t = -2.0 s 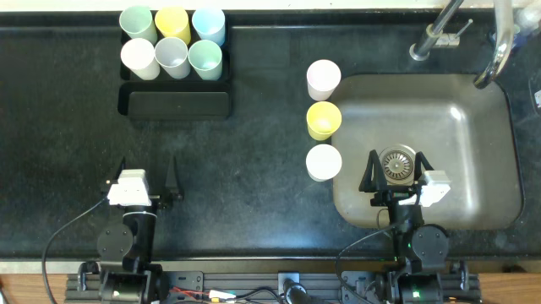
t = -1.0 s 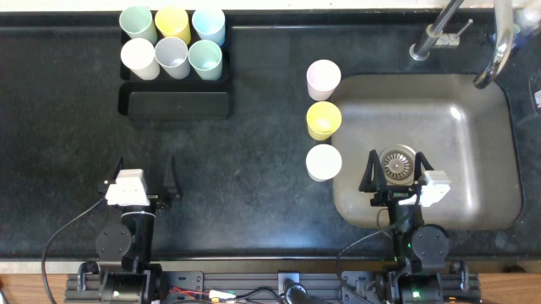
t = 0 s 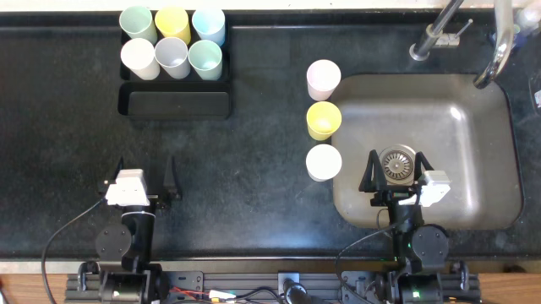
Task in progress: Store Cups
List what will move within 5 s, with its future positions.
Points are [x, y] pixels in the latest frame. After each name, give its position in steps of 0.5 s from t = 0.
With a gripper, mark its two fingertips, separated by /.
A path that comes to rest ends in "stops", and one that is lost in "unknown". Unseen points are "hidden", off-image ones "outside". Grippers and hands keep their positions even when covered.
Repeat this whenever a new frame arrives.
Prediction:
pink cup: [323, 80] [323, 80] [323, 80] [323, 80] [323, 80] [323, 80] [315, 75] [308, 70] [272, 71] [193, 82] [130, 90]
robot's left gripper: [123, 157]/[168, 156] [129, 146]/[175, 150] [213, 4]/[261, 16] [277, 61]/[318, 65] [284, 70]/[324, 69] [283, 79]/[322, 77] [284, 83]/[322, 80] [300, 76]/[301, 76] [234, 39]/[234, 39] [60, 100]/[60, 100] [114, 100]/[114, 100]

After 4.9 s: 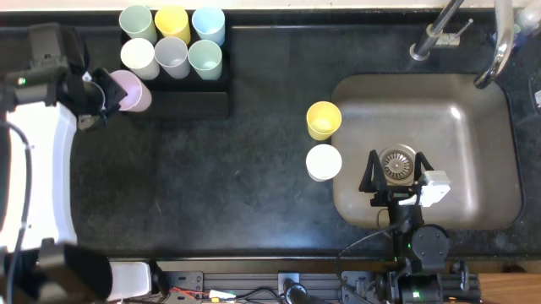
yellow cup: [324, 121] [324, 121] [324, 121] [324, 121] [324, 121] [324, 121] [324, 121] [324, 121] [324, 121] [321, 121] [302, 105]
robot's left gripper: [112, 104]/[113, 104] [111, 105]/[112, 104] [112, 98]/[112, 97] [117, 105]/[117, 104] [108, 118]/[130, 93] [110, 87]/[143, 55] [262, 101]/[306, 95] [277, 128]/[319, 124] [282, 127]/[323, 123] [285, 125]/[313, 121] [299, 120]/[299, 120]

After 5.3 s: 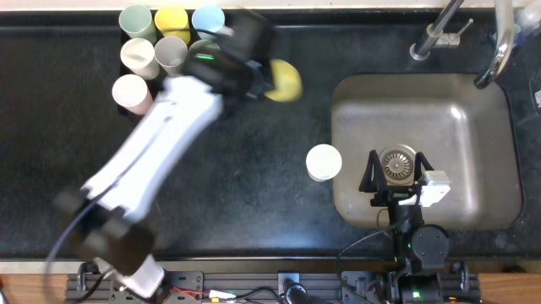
yellow cup: [281, 80] [179, 73] [173, 83] [168, 89] [169, 91] stops
robot's left gripper: [262, 85]/[262, 85] [154, 83]/[154, 82] [157, 92]/[158, 92] [154, 95]/[154, 95] [156, 97]/[156, 97] [149, 106]/[164, 92] [128, 104]/[161, 75] [89, 152]/[142, 145] [135, 155]/[181, 163] stops

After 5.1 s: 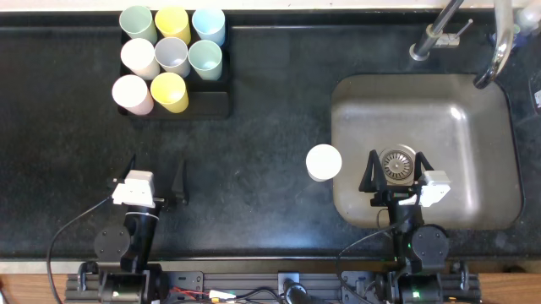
white cup: [324, 162] [324, 162] [324, 162] [324, 162] [324, 162] [324, 162] [321, 155] [308, 121] [294, 87] [243, 72] [216, 92]
robot's right gripper: [376, 153]/[420, 154] [376, 152]/[420, 154] [367, 157]/[412, 155] [335, 142]/[384, 132] [335, 179]/[371, 153] [335, 172]/[369, 149] [333, 164]/[365, 143] [343, 157]/[343, 157] [317, 78]/[317, 78] [263, 63]/[263, 63] [233, 84]/[233, 84]

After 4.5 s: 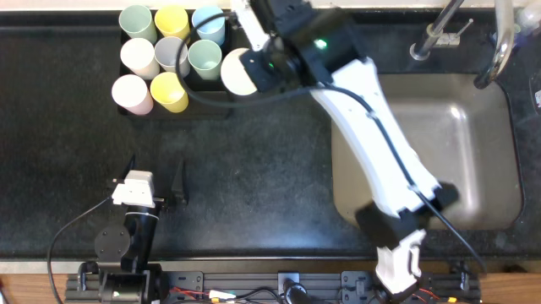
white cup: [243, 72] [216, 92] [214, 92] [215, 93] [216, 94] [216, 96] [213, 94] stops
robot's right gripper: [263, 63]/[263, 63] [233, 84]/[233, 84] [232, 84]/[232, 84] [231, 87]/[231, 87] [233, 85]/[233, 85] [235, 89]/[235, 89] [220, 101]/[249, 75] [218, 77]/[250, 50] [373, 25]/[433, 16] [399, 115]/[455, 120] [392, 149]/[443, 155]

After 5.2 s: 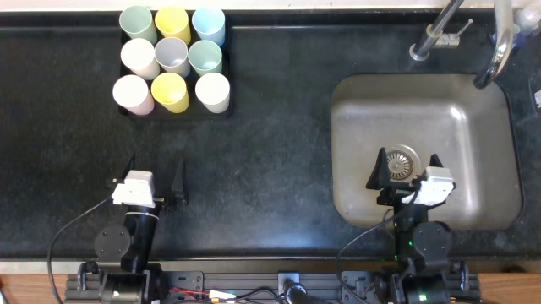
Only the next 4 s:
robot's right gripper: [386, 151]/[434, 157] [390, 150]/[438, 157] [390, 150]/[437, 157] [367, 156]/[415, 151] stops

